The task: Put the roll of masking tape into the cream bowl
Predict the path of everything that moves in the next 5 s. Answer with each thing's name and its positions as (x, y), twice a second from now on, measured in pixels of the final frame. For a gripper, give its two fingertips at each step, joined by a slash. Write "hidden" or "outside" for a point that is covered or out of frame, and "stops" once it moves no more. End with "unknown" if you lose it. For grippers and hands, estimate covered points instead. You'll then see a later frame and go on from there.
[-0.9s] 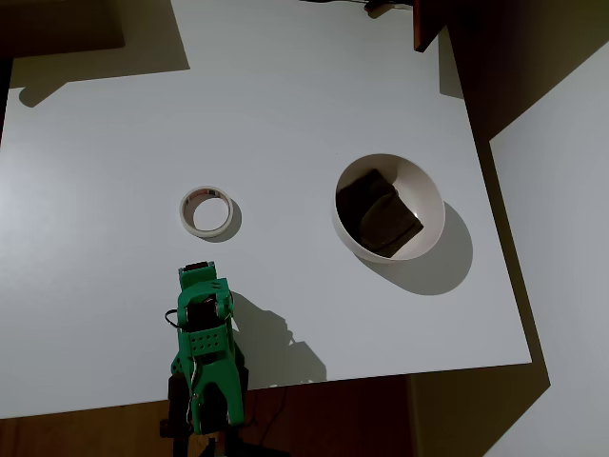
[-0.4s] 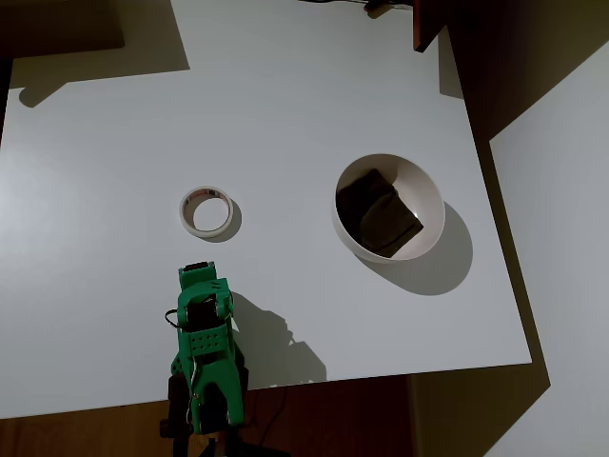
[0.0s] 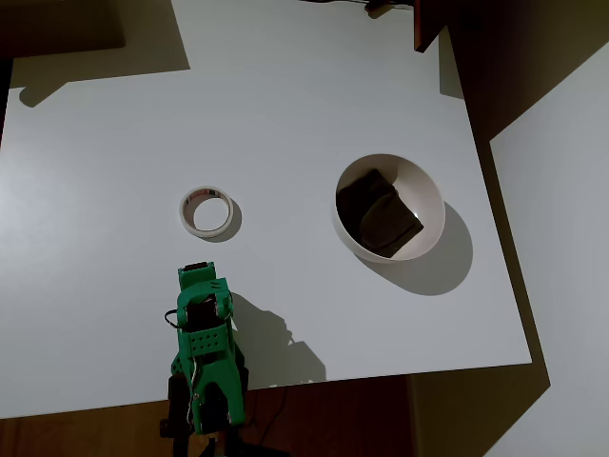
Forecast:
roll of masking tape: (207, 211) (207, 211) (207, 211) (207, 211) (207, 211) (207, 211) (200, 213) (195, 199) (213, 200) (301, 184) (365, 191)
gripper: (200, 272)/(200, 272) (204, 269)/(204, 269) (203, 245)/(203, 244) (208, 234)/(210, 212) (206, 236)/(208, 214) (202, 239)/(204, 219) (199, 239)/(199, 235) (196, 228)/(197, 225) (210, 227)/(211, 223) (287, 208)/(290, 204) (358, 204)/(362, 201)

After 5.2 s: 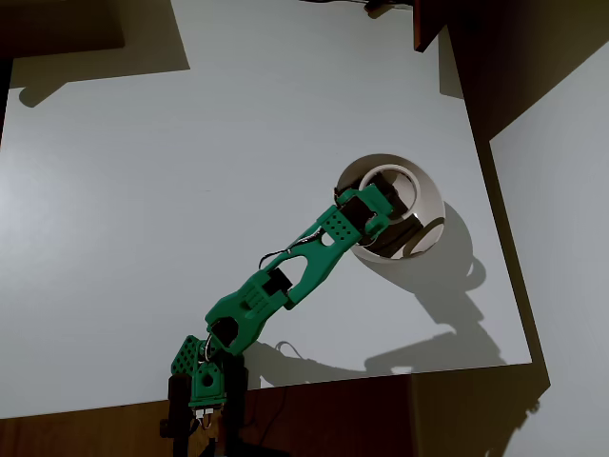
roll of masking tape: (390, 194) (395, 205) (383, 212) stops
gripper: (370, 209)/(373, 207) (379, 219)/(382, 217) (377, 219)/(386, 214) (363, 197)/(363, 197) (272, 159)/(272, 159) (203, 202)/(203, 202) (198, 231)/(198, 231) (200, 259)/(200, 259) (204, 270)/(204, 270) stops

